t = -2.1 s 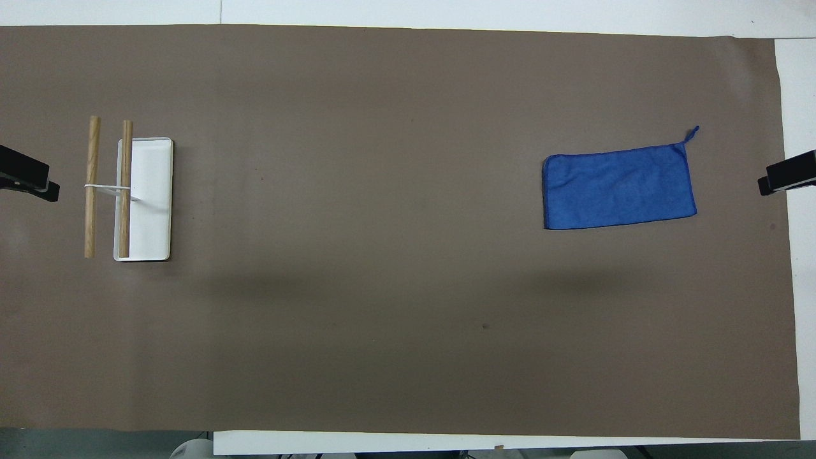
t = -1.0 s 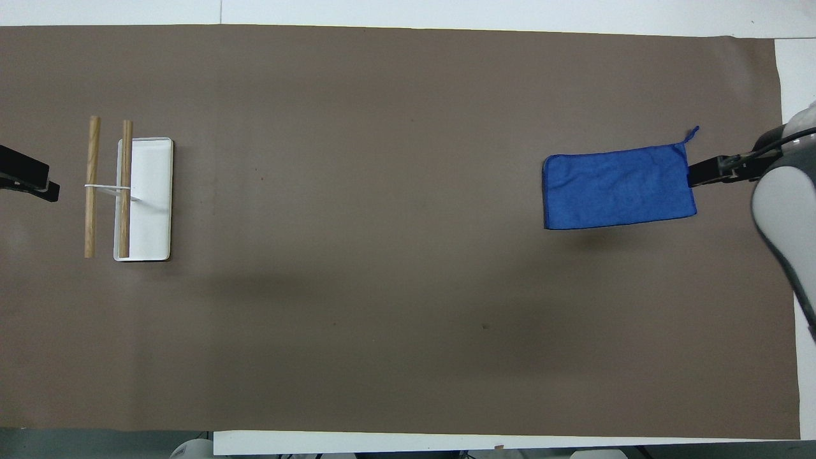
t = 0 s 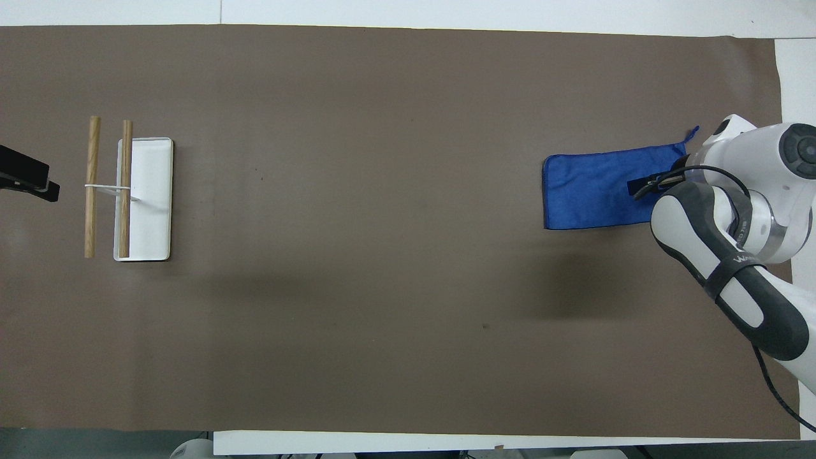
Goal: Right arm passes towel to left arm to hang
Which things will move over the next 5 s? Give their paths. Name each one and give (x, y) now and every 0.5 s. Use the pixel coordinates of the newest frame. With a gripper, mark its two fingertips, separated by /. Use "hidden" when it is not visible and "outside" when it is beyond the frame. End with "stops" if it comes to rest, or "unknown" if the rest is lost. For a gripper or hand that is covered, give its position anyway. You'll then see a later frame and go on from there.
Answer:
blue towel: (620, 186) (621, 187) (617, 187) (601, 187) (545, 199) (411, 208) (314, 204) (283, 193) (280, 198) stops
robot's left gripper: (50, 193)/outside (50, 193)/outside (50, 193)/outside (50, 193)/outside (50, 193)/outside (50, 193)/outside (59, 195)/outside (96, 150)/(76, 211) (174, 148)/(182, 210) (216, 162)/(230, 220) (242, 180)/(251, 226)
robot's right gripper: (673, 181)/(630, 189) (661, 185)/(632, 191) (644, 186)/(640, 187) (629, 182)/(627, 182) (554, 184)/(551, 183) (433, 190)/(431, 187) (329, 189)/(328, 185) (310, 177)/(309, 172) (306, 180)/(305, 176) stops

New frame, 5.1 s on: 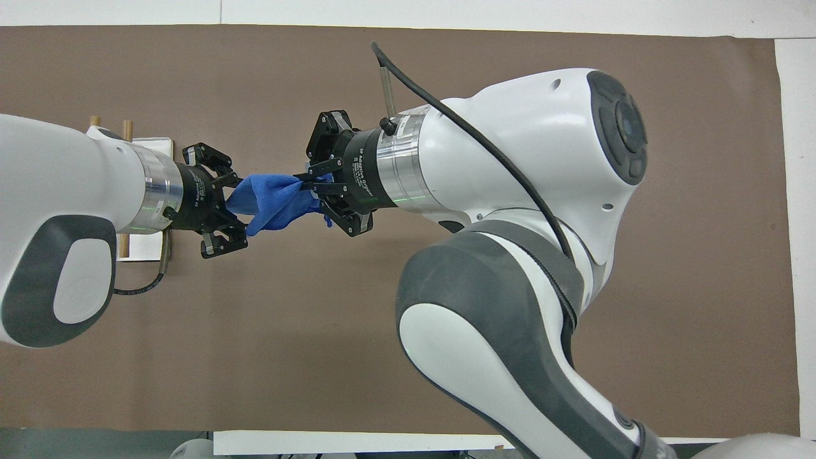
blue towel: (277, 201) (278, 201) (273, 202) (254, 205) (231, 195) (191, 199) (173, 198) (139, 180) (126, 165) (113, 156) (104, 137)
robot's left gripper: (245, 184)/(253, 225) (251, 208)/(251, 210) (249, 201)/(250, 203) (233, 181)/(233, 183) (182, 168)/(182, 169) (145, 162)/(144, 164) (136, 162)/(135, 163) (103, 136)/(102, 137) (81, 123)/(80, 123) (71, 107)/(69, 107) (53, 86)/(51, 86)
robot's right gripper: (301, 184)/(300, 180) (301, 184)/(300, 180) (303, 188)/(300, 178) (337, 208)/(313, 150) (481, 169)/(426, 134) (690, 142)/(621, 136) outside/(740, 149) outside/(767, 177) stops

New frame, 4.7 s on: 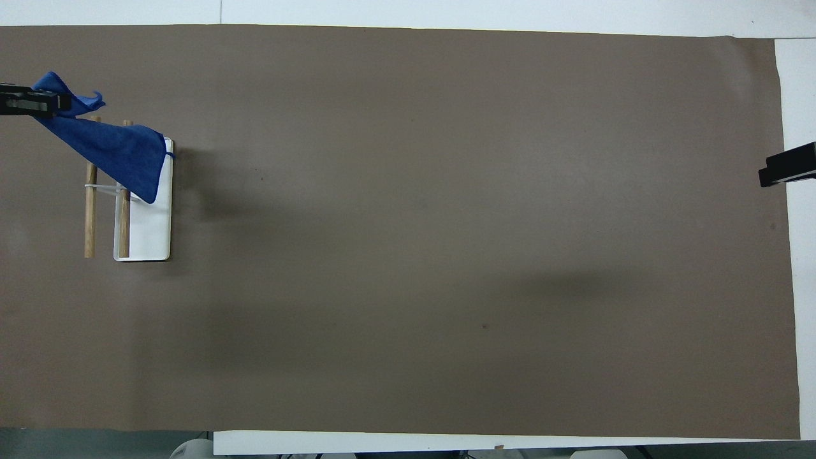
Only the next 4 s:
blue towel: (110, 144) (99, 130) (95, 121) (83, 137) (85, 147) (87, 152) (108, 159) (119, 162) (119, 162)
robot's left gripper: (64, 99)/(63, 99) (49, 71)/(48, 70) (50, 66)/(49, 65) (13, 105)/(11, 104) (26, 132)/(24, 132) (8, 129)/(6, 129) (17, 150)/outside (37, 149)/outside (54, 194)/outside

